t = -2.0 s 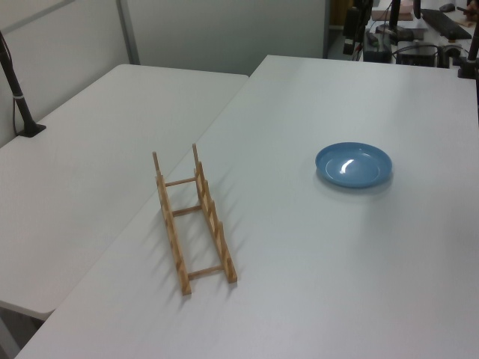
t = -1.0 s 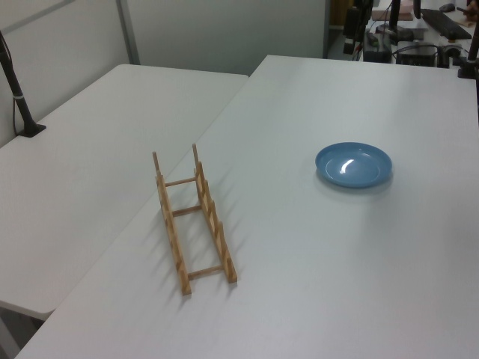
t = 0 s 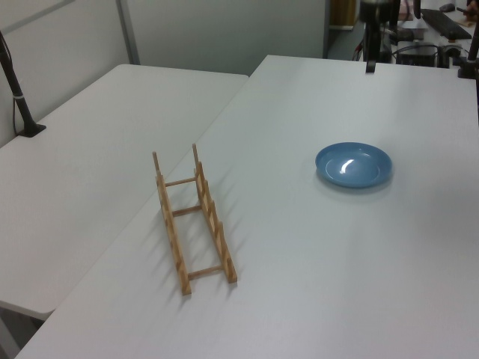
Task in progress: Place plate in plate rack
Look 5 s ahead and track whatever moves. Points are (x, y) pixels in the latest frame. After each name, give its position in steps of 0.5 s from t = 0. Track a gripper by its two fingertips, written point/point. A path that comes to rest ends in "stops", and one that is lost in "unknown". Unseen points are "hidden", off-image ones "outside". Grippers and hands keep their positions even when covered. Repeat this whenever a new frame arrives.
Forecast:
blue plate: (353, 165) (353, 165) (353, 165) (353, 165) (352, 166) (330, 162) (299, 131) (264, 97) (237, 98) (210, 116) (188, 132)
gripper: (368, 61)/(369, 75) (359, 103)/(356, 118) (348, 125)/(343, 139) (345, 138)/(340, 151) (343, 144)/(341, 150) (337, 140)/(336, 141) (314, 108)/(313, 109) (285, 72)/(284, 73) (267, 73)/(265, 74) (246, 94)/(245, 95) (225, 108)/(223, 109)

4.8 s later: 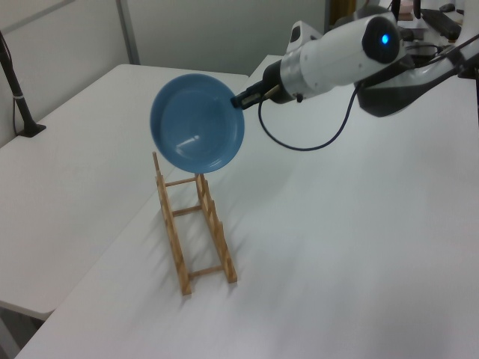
blue plate: (197, 123) (179, 142) (177, 155) (176, 161) (177, 169) (177, 175) (175, 177) stops
wooden plate rack: (195, 222) (195, 222) (195, 222) (195, 222) (188, 224) (182, 226) (179, 227) (179, 229) stops
gripper: (234, 102)/(233, 103) (218, 120)/(217, 121) (216, 132)/(215, 133) (217, 138)/(215, 139) (217, 147)/(216, 148) (217, 154)/(216, 155) (218, 158)/(216, 159) (219, 165)/(217, 166) stops

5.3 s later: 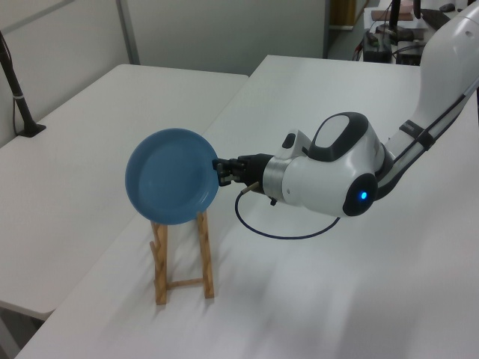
blue plate: (172, 177) (174, 178) (180, 176) (185, 179) (187, 190) (186, 199) (186, 199) (184, 184) (185, 165) (193, 157) (200, 163)
wooden plate rack: (180, 232) (180, 230) (186, 228) (191, 226) (192, 228) (193, 231) (193, 231) (194, 229) (195, 226) stops
gripper: (217, 163)/(215, 164) (219, 164)/(217, 164) (223, 165)/(222, 166) (230, 173)/(228, 173) (231, 181)/(230, 182) (232, 190)/(230, 190) (232, 189)/(230, 190) (230, 180)/(228, 181) (230, 163)/(228, 163) (240, 160)/(238, 160) (249, 173)/(247, 173)

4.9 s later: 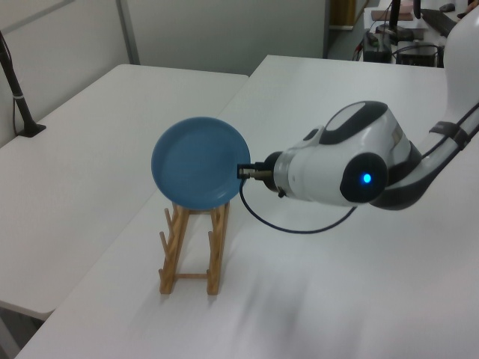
blue plate: (201, 163) (200, 162) (200, 176) (198, 186) stops
gripper: (248, 169)/(246, 169) (246, 172)/(244, 172) (244, 185)/(242, 185) (248, 194)/(241, 193) (265, 193)/(229, 188) (277, 153)/(237, 145) (304, 93)/(264, 95) (347, 60)/(316, 73) (363, 35)/(346, 45) (369, 32)/(354, 42) (369, 33)/(354, 44)

